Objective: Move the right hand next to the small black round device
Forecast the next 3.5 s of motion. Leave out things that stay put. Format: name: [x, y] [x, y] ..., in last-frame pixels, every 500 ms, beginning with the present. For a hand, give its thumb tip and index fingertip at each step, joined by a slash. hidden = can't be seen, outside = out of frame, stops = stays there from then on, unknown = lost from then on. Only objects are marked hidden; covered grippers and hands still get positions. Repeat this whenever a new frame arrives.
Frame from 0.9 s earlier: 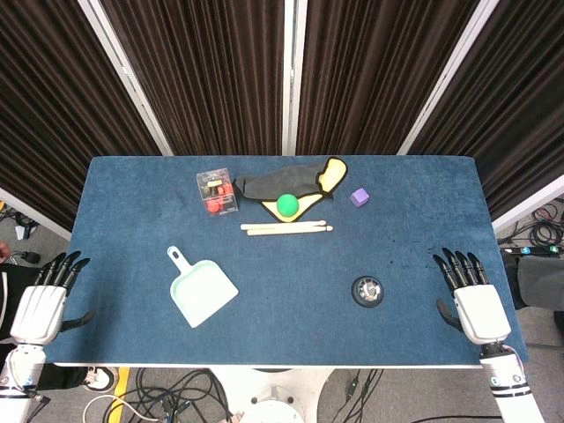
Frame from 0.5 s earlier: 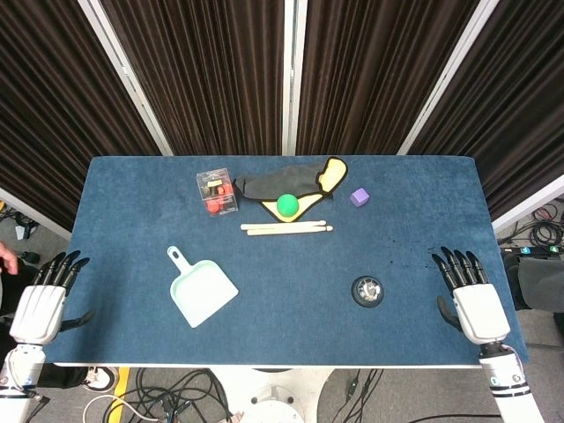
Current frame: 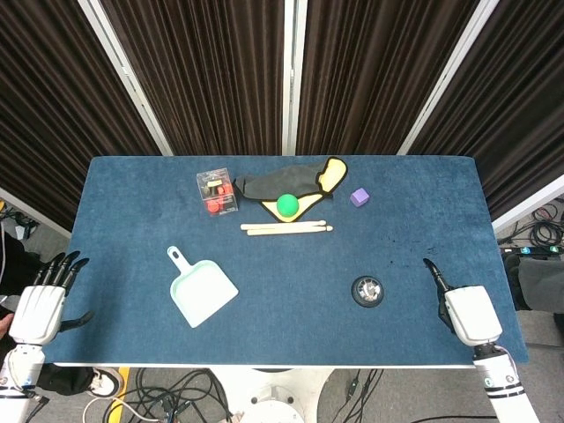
right robot hand: [441, 302]/[424, 259] [423, 312]/[402, 273] [406, 318]/[383, 283] [396, 318]/[374, 286] [396, 318]/[374, 286] [395, 319]/[371, 287] [396, 317]/[372, 283] [397, 315]/[372, 280]

